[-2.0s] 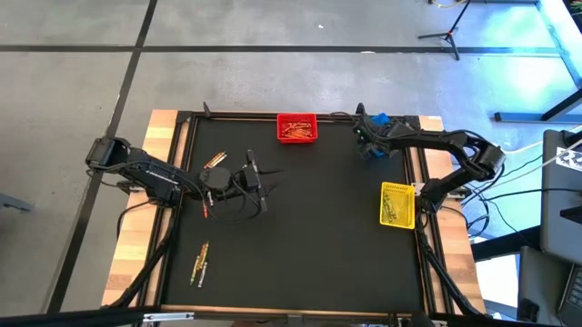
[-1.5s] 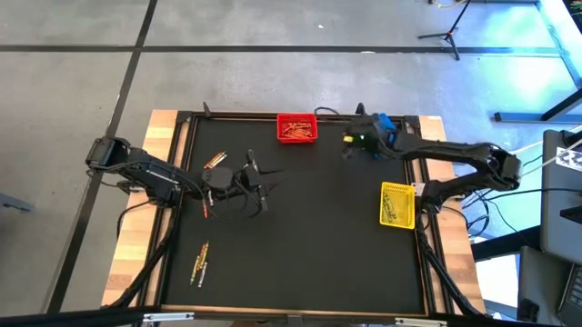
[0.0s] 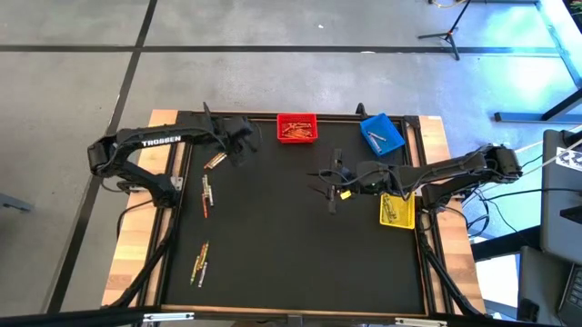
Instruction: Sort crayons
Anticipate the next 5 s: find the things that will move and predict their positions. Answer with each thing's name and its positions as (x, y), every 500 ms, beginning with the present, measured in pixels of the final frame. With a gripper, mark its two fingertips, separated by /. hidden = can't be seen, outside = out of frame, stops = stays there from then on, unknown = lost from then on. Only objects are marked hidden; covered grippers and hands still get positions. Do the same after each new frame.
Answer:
red crayon: (213, 161) (213, 161) (213, 161) (212, 161) (212, 161) (213, 161) (213, 161) (217, 160) (236, 158) (256, 155) (272, 183)
left gripper: (224, 145)/(234, 154) (212, 152)/(221, 159) (209, 156)/(218, 163) (208, 158)/(217, 163) (208, 158)/(217, 163) (210, 157)/(217, 163) (211, 157)/(216, 161) (216, 157)/(220, 161) (237, 156)/(239, 159) (257, 154)/(258, 158) (275, 183)/(275, 186)

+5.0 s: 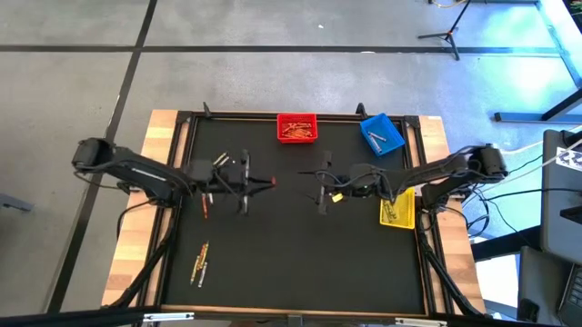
red crayon: (272, 183) (275, 186) (278, 188) (290, 150) (298, 132) stops
left gripper: (275, 183)/(275, 186) (278, 185)/(278, 189) (281, 185)/(281, 191) (274, 166)/(275, 176) (273, 161)/(274, 171) (268, 163)/(269, 173) (263, 165)/(261, 176) (254, 166)/(252, 177) (228, 158)/(236, 165) (223, 159)/(230, 165) (220, 161)/(226, 165)
right gripper: (297, 173)/(298, 191) (284, 180)/(285, 192) (276, 185)/(276, 191) (288, 149)/(288, 153) (298, 130)/(297, 134) (303, 137)/(300, 143) (308, 148)/(303, 157) (311, 160)/(305, 171) (306, 179)/(308, 188) stops

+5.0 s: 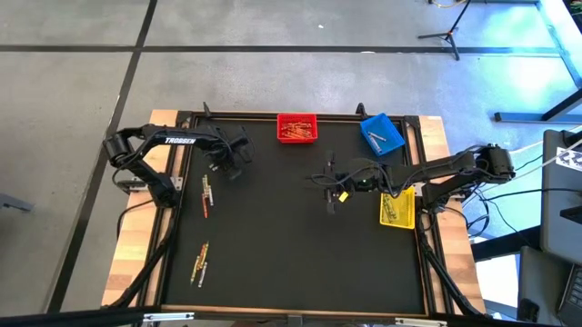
gray crayon: (222, 163) (226, 167) (266, 165) (293, 181) (300, 192) (299, 191) (329, 166) (357, 141) hidden hidden hidden
left gripper: (220, 161)/(226, 165) (227, 163)/(231, 167) (268, 163)/(268, 167) (296, 178)/(296, 182) (304, 189)/(304, 193) (303, 187)/(303, 193) (295, 180)/(295, 190) (289, 176)/(289, 188) stops
right gripper: (304, 177)/(305, 187) (304, 177)/(305, 187) (303, 174)/(303, 191) (303, 174)/(302, 192) (291, 179)/(293, 195) (295, 188)/(295, 193) (326, 164)/(326, 168) (360, 137)/(359, 141) (374, 131)/(373, 135) (378, 135)/(375, 140) (379, 135)/(375, 142)

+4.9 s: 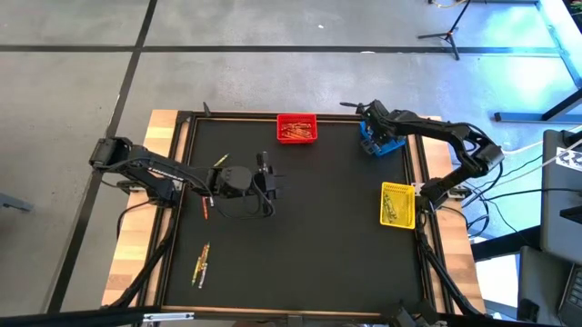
yellow-green crayon: (219, 162) (219, 162) hidden hidden (219, 162) (219, 162) (219, 162) (233, 158) (278, 174) (298, 185) (301, 191)
left gripper: (286, 176)/(286, 188) (286, 176)/(286, 188) (266, 167)/(268, 178) (246, 157)/(249, 168) (220, 153)/(229, 161) (217, 157)/(225, 163) (219, 158)/(223, 162) (233, 154)/(236, 158) (280, 172)/(281, 176) (301, 183)/(301, 186) (303, 189)/(303, 192)
right gripper: (379, 135)/(375, 143) (379, 133)/(374, 141) (350, 146)/(347, 156) (320, 160)/(321, 171) (318, 162)/(319, 172) (318, 162)/(318, 172) (318, 163)/(317, 172) (318, 163)/(316, 173) (312, 173)/(312, 186) (303, 180)/(306, 199) (298, 183)/(300, 201)

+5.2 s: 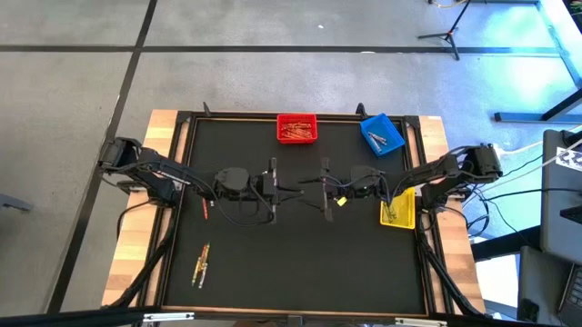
yellow-green crayon: (301, 193) (301, 193) (301, 193) (300, 193) (318, 189) (347, 188) hidden hidden hidden (392, 211) (392, 211)
left gripper: (304, 191)/(304, 194) (304, 191)/(304, 194) (304, 191)/(304, 194) (303, 189)/(303, 196) (292, 190)/(290, 199) (290, 187)/(290, 197) (291, 187)/(290, 197) (291, 187)/(290, 197) (290, 188)/(289, 198) (276, 190)/(274, 200) (231, 190)/(231, 199)
right gripper: (297, 183)/(298, 200) (297, 189)/(297, 195) (295, 191)/(295, 195) (295, 191)/(295, 195) (315, 186)/(315, 190) (362, 191)/(362, 195) (388, 201)/(388, 206) (388, 204)/(388, 211) (379, 199)/(380, 210) (358, 191)/(358, 202) (337, 179)/(333, 190)

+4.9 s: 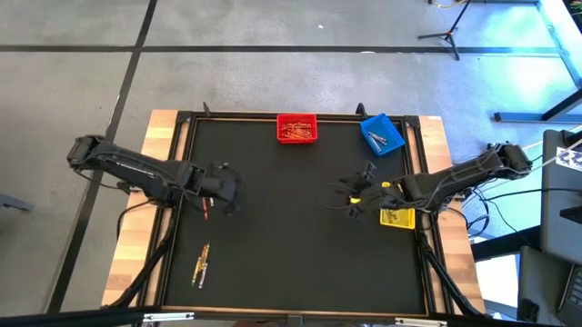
gray crayon: (210, 195) hidden hidden hidden hidden (244, 195) (277, 204) (288, 206) (295, 201) stops
left gripper: (235, 189)/(234, 200) (217, 193)/(222, 198) (207, 195)/(216, 196) (208, 195)/(214, 196) (209, 195)/(214, 196) (241, 195)/(244, 198) (276, 203)/(276, 207) (288, 204)/(288, 209) (296, 199)/(296, 203) stops
right gripper: (337, 179)/(333, 190) (336, 180)/(332, 190) (335, 180)/(331, 191) (335, 180)/(331, 191) (332, 182)/(327, 192) (327, 182)/(323, 193) (318, 184)/(317, 202) (299, 196)/(299, 213) (296, 197)/(296, 214) (294, 197)/(296, 204) (296, 195)/(296, 200)

